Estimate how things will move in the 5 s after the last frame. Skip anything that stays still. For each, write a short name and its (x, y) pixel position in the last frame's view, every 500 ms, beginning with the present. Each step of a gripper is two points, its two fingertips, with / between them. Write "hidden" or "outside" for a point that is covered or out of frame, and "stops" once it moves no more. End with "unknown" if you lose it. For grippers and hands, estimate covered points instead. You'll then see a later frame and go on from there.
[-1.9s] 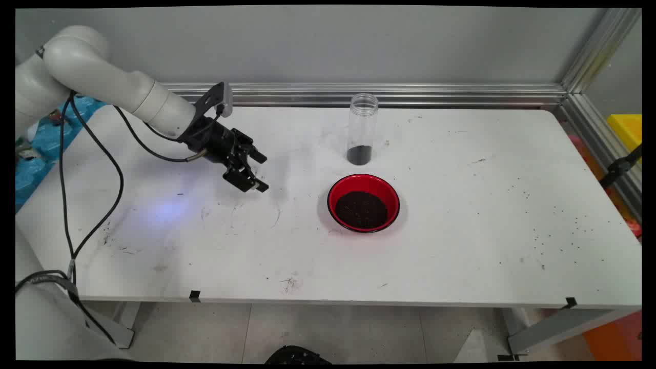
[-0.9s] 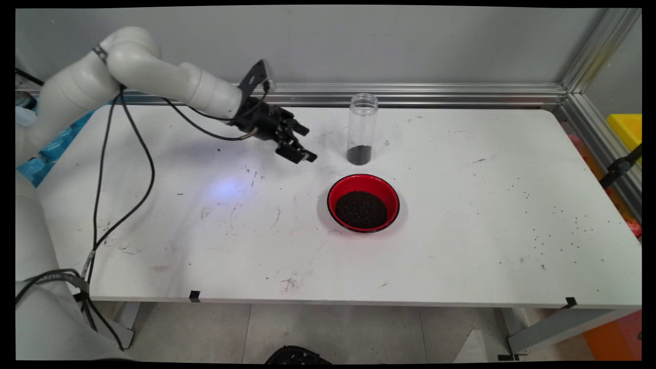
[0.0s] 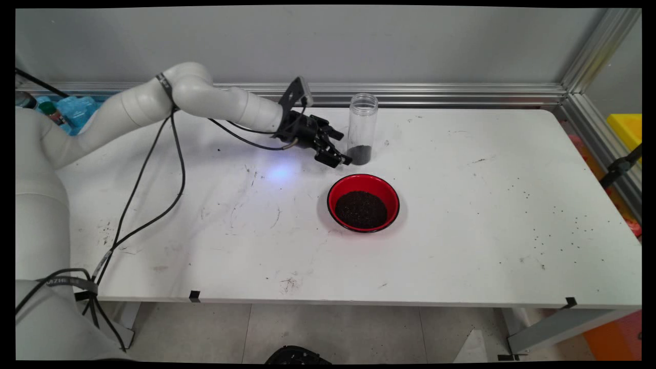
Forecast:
clear plastic jar: (362, 129) (362, 129) (362, 129) (363, 129) (362, 127) (358, 113) (356, 100) (355, 102) (353, 114) (352, 125) (355, 131)
robot gripper: (351, 162)/(342, 137) (358, 162)/(351, 139) (363, 162)/(357, 142) (368, 161)/(363, 145) (368, 160)/(363, 144) (364, 149)/(359, 132) (359, 137)/(356, 117) (356, 132)/(356, 109) (355, 130)/(359, 107) (355, 127)/(363, 104) (362, 123)/(372, 102)

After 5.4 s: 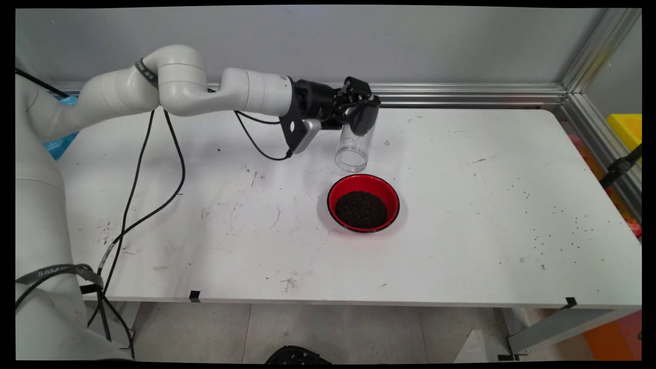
clear plastic jar: (357, 135) (365, 128) (372, 129) (377, 133) (377, 138) (375, 143) (377, 144) (381, 143) (388, 141) (393, 138) (395, 137)
robot gripper: (368, 119)/(379, 100) (380, 106)/(389, 92) (390, 102)/(397, 91) (397, 102)/(402, 94) (402, 105)/(405, 100) (406, 110)/(406, 107) (410, 112)/(407, 109) (416, 112)/(412, 108) (423, 110)/(417, 104) (430, 106)/(423, 101) (433, 105)/(425, 100)

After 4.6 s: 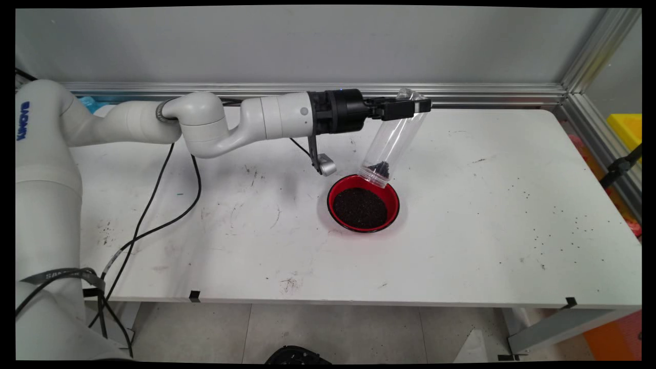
clear plastic jar: (394, 137) (396, 136) (394, 135) (391, 135) (383, 141) (379, 139) (375, 129) (367, 114) (354, 101) (341, 89) (333, 84)
robot gripper: (432, 106)/(424, 100) (433, 105)/(425, 99) (430, 102)/(423, 99) (425, 101)/(420, 99) (407, 111)/(413, 102) (389, 120)/(403, 101) (380, 125)/(391, 99) (370, 129)/(375, 99) (357, 128)/(358, 101) (344, 126)/(340, 103) (337, 128)/(329, 108)

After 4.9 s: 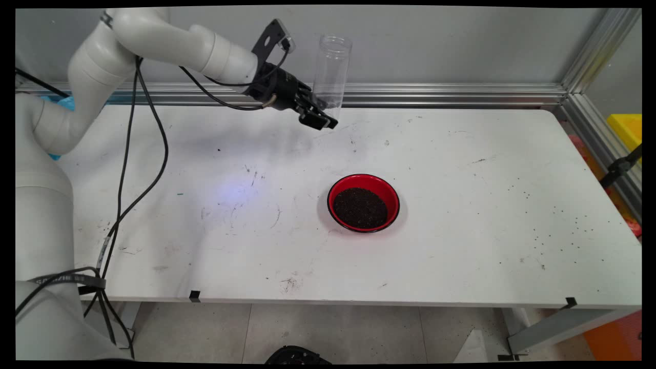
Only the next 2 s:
clear plastic jar: (331, 80) (340, 94) (348, 107) (353, 119) (354, 125)
robot gripper: (335, 125)/(327, 105) (343, 136)/(336, 116) (351, 146)/(344, 128) (356, 156)/(349, 138) (358, 162)/(351, 144)

